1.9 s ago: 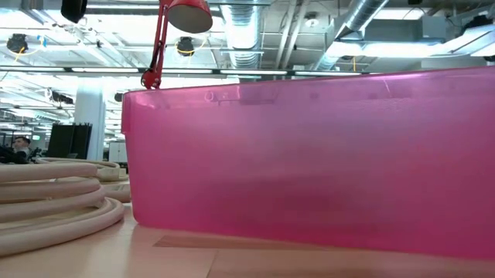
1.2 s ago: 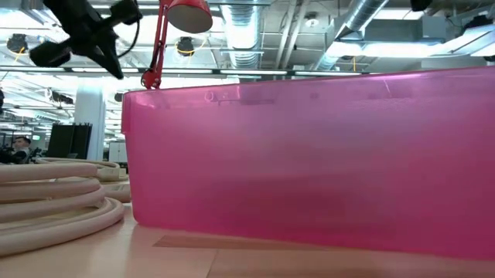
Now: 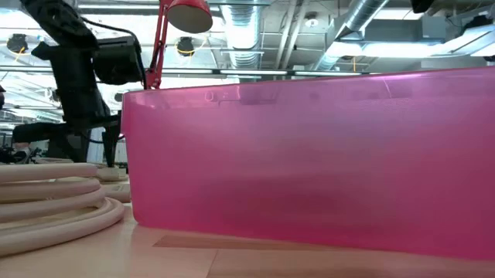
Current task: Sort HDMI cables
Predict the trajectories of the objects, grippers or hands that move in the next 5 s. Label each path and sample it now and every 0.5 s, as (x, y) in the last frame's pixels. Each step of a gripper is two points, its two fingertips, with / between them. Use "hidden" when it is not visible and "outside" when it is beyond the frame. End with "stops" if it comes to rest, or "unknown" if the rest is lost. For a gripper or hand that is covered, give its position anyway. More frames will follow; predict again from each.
coiled white cable: (90, 171) (91, 172) (108, 158) (148, 105) (190, 41) (235, 41) (274, 46) (298, 65) (315, 86) (343, 68) hidden
robot's left gripper: (88, 175)/(110, 170) (107, 182)/(120, 177) (121, 173)/(122, 172) (178, 86)/(179, 85) (219, 23)/(219, 21) (270, 16)/(271, 15) (305, 18)/(306, 16) (337, 41)/(339, 39) (339, 71)/(343, 64) (364, 21)/outside (287, 26)/(296, 9)

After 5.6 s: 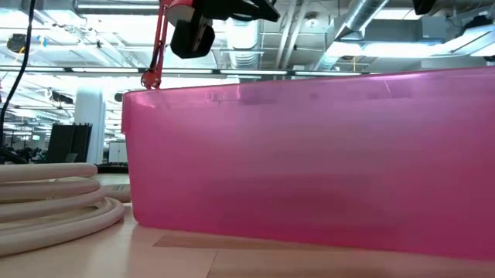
robot's left gripper: (277, 18)/(277, 18) (229, 29)/(229, 29) (196, 36)/(196, 36) (198, 84)/(196, 85) (203, 135)/(199, 137) (205, 146)/(202, 147) (193, 165)/(190, 166) (197, 179)/(195, 181) (196, 175)/(196, 176) (214, 106)/(214, 106) (239, 1)/(240, 0)
robot's right gripper: outside outside outside outside outside outside outside outside outside outside (383, 3)/(383, 3)

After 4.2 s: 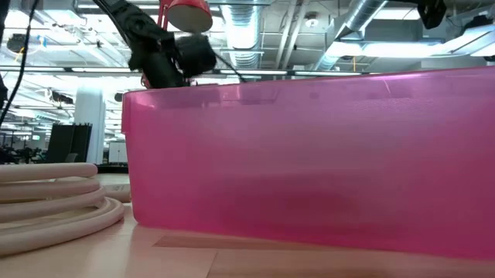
coiled white cable: hidden hidden (247, 36) (295, 54) (316, 90) hidden hidden hidden hidden hidden hidden
robot's left gripper: (204, 157)/(204, 157) (223, 57)/(223, 56) outside (331, 13)/(333, 10) (340, 71)/(342, 69) (335, 71)/(367, 33) outside outside (39, 28)/(39, 28) outside outside
robot's right gripper: outside outside (384, 5)/(384, 5) (396, 10)/(396, 10) (409, 12)/(409, 12) (412, 11)/(412, 11) (412, 11)/(412, 11) (411, 13)/(411, 13) stops

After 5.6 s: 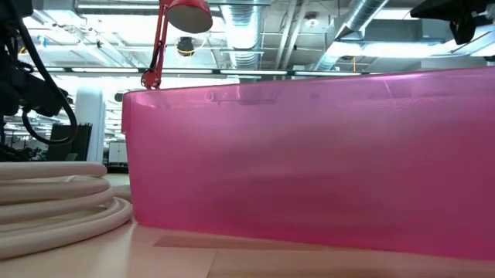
coiled blue cable: hidden (31, 142) (78, 69) (178, 27) (231, 10) (246, 9) (251, 11) (251, 11) (264, 16) (293, 28) (359, 30)
robot's left gripper: outside outside (64, 111)/(66, 109) (182, 50)/(184, 48) (228, 23)/(230, 20) (236, 31)/(238, 28) (240, 33)/(242, 30) (240, 33)/(242, 30) (240, 31)/(242, 29) (239, 36)/(247, 24) (235, 42)/(243, 30)
robot's right gripper: (410, 15)/(410, 15) (410, 15)/(410, 15) (410, 15)/(410, 15) (417, 1)/(417, 1) outside outside outside outside outside outside (355, 1)/(355, 5)

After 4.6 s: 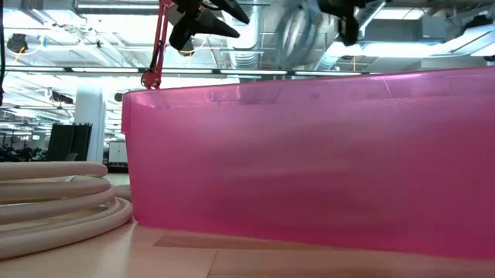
coiled blue cable: (299, 30) (374, 29) (442, 42) (486, 66) hidden hidden hidden hidden hidden hidden hidden
robot's left gripper: (239, 35)/(247, 23) (234, 43)/(242, 32) (234, 43)/(241, 33) (233, 44)/(241, 34) (233, 44)/(241, 35) (233, 44)/(241, 35) (233, 44)/(241, 34) (228, 28)/(231, 18) outside outside (14, 48)/(14, 48)
robot's right gripper: (297, 1)/(298, 4) outside/(374, 1) (445, 6)/(445, 11) outside outside outside outside outside outside/(387, 3) (379, 16)/(380, 16) (379, 20)/(379, 20)

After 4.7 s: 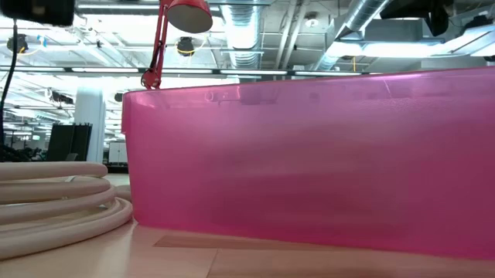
coiled white cable: (55, 207) (55, 207) (55, 207) (55, 207) (53, 212) (39, 185) (141, 46) (233, 11) (317, 53) (333, 96) (322, 123)
pink plastic bin: (316, 161) (316, 161) (316, 161) (316, 161) (316, 161) (329, 161) stops
robot's left gripper: (66, 13)/(66, 13) (13, 43)/(12, 40) outside outside outside outside (96, 56)/(96, 55) (216, 22)/(217, 21) (246, 91)/(247, 89) (239, 128)/(253, 113) (251, 18)/outside
robot's right gripper: (379, 17)/(379, 18) (379, 20)/(379, 20) (380, 23)/(380, 23) (380, 23)/(380, 23) (380, 23)/(380, 23) (380, 23)/(380, 23) (382, 27)/(382, 27) (382, 28)/(382, 28) (384, 31)/(384, 31) stops

